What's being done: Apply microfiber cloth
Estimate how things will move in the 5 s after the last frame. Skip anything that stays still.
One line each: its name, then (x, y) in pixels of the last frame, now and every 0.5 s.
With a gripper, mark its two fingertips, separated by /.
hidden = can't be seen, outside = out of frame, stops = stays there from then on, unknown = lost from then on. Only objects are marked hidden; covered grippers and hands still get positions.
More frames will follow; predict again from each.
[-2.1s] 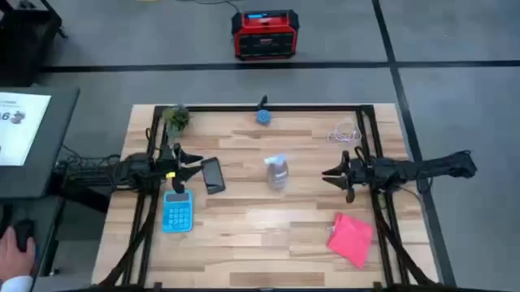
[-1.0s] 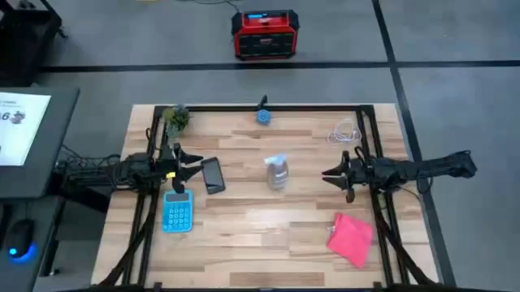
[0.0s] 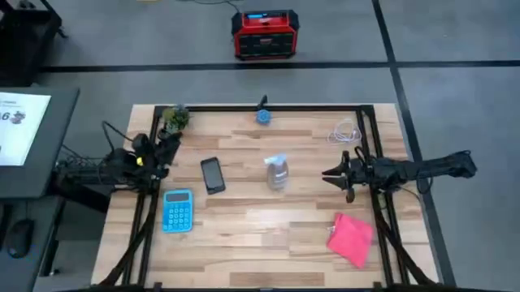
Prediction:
clear spray bottle: (277, 173) (277, 173) (277, 173) (277, 173) (277, 172) (277, 172) (280, 179) (289, 207) (302, 248) (308, 256) (309, 256)
left gripper: (178, 134)/(182, 135) (227, 137)/(232, 148) (241, 158)/(244, 169) (255, 168)/(259, 180) (265, 156)/(273, 171) (270, 150)/(276, 161) (275, 161)/(277, 168) (285, 191)/(283, 197) (303, 239)/(298, 244) (312, 248)/(306, 254) (313, 242)/(305, 255)

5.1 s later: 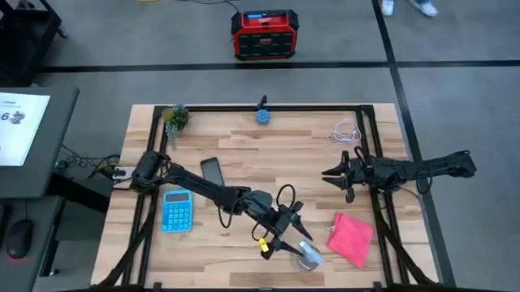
pink microfiber cloth: (351, 239) (351, 239) (351, 239) (351, 239) (351, 239) (351, 241) (349, 243) (310, 209) (291, 199) (279, 197) (281, 194)
left gripper: (313, 240)/(304, 255) (300, 228)/(294, 242) (287, 215)/(284, 229) (277, 205)/(275, 219) (275, 205)/(273, 218) (271, 205)/(270, 220) (270, 205)/(269, 219) (264, 192)/(265, 207) (261, 192)/(263, 207) (258, 195)/(262, 210) (269, 194)/(272, 208)
right gripper: (322, 173)/(322, 178) (323, 170)/(323, 176) (323, 168)/(324, 173) (325, 170)/(325, 175) (328, 192)/(329, 198) (337, 226)/(344, 235) (341, 236)/(346, 242) (307, 206)/(309, 210) (294, 194)/(295, 198) (289, 189)/(290, 193) (288, 190)/(289, 193)

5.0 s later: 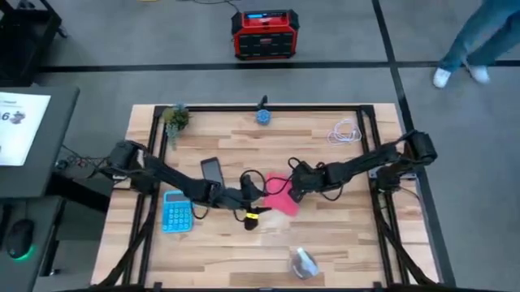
black smartphone: (213, 175) (213, 175) (213, 175) (213, 175) (213, 175) (213, 175) (213, 175) (220, 175) (231, 175) (238, 174) (240, 172)
left gripper: (269, 194)/(272, 208) (268, 193)/(272, 206) (269, 194)/(272, 205) (267, 193)/(270, 200) (265, 193)/(266, 196) (253, 200)/(255, 202) (217, 181)/(228, 186) (208, 173)/(220, 180) (215, 173)/(224, 182) (224, 171)/(230, 181) (232, 168)/(237, 177)
right gripper: (288, 190)/(289, 193) (289, 192)/(290, 195) (292, 194)/(293, 197) (292, 196)/(293, 200) (287, 200)/(288, 203) (295, 205)/(296, 208) (282, 198)/(281, 203) (268, 189)/(269, 196) (256, 179)/(259, 186) (246, 173)/(251, 180) (244, 173)/(248, 179)

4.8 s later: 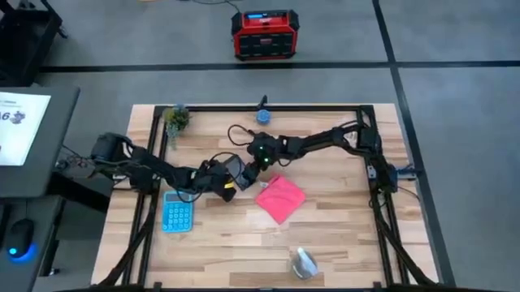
black smartphone: (239, 173) (242, 171) (245, 172) (273, 173) (272, 176) (271, 179) (270, 182) (270, 184) stops
left gripper: (230, 169)/(236, 178) (235, 167)/(239, 175) (225, 172)/(233, 179) (239, 177)/(243, 185) (259, 180)/(265, 192) (270, 183)/(275, 193) (272, 185)/(275, 192) (271, 187)/(274, 194) stops
right gripper: (243, 173)/(248, 179) (246, 174)/(249, 178) (249, 175)/(252, 179) (274, 176)/(275, 180) (273, 179)/(274, 183) (272, 182)/(273, 186) (282, 200)/(284, 207) (298, 228)/(302, 239) (314, 256)/(319, 271) (313, 264)/(319, 283) (307, 253)/(312, 275)

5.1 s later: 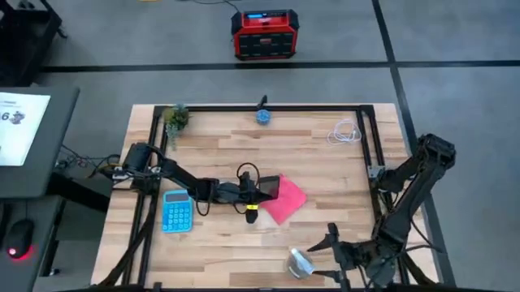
clear spray bottle: (300, 264) (300, 264) (299, 264) (298, 263) (297, 258) (321, 251) (311, 244) (313, 244) (311, 242) stops
black smartphone: (269, 187) (269, 188) (269, 188) (269, 188) (269, 188) (274, 187) (279, 182) stops
right gripper: (306, 251)/(311, 273) (302, 251)/(309, 273) (299, 251)/(305, 273) (296, 251)/(301, 273) (298, 247)/(305, 261) (325, 244)/(328, 259) (319, 236)/(322, 251) (322, 232)/(324, 260) (314, 222)/(320, 251) (315, 222)/(318, 249) (317, 222)/(315, 247)

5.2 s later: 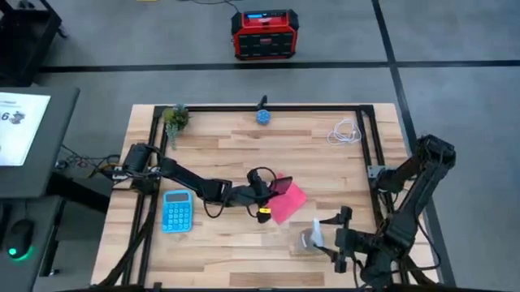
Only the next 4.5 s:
clear spray bottle: (312, 237) (312, 234) (311, 230) (308, 229) (305, 231) (304, 229) stops
right gripper: (318, 221)/(314, 246) (318, 219)/(314, 242) (318, 217)/(314, 238) (314, 216)/(310, 238) (309, 217)/(305, 243) (308, 210)/(303, 237) (305, 208)/(300, 235) (304, 211)/(300, 237) (305, 213)/(301, 240) (301, 210)/(298, 237)

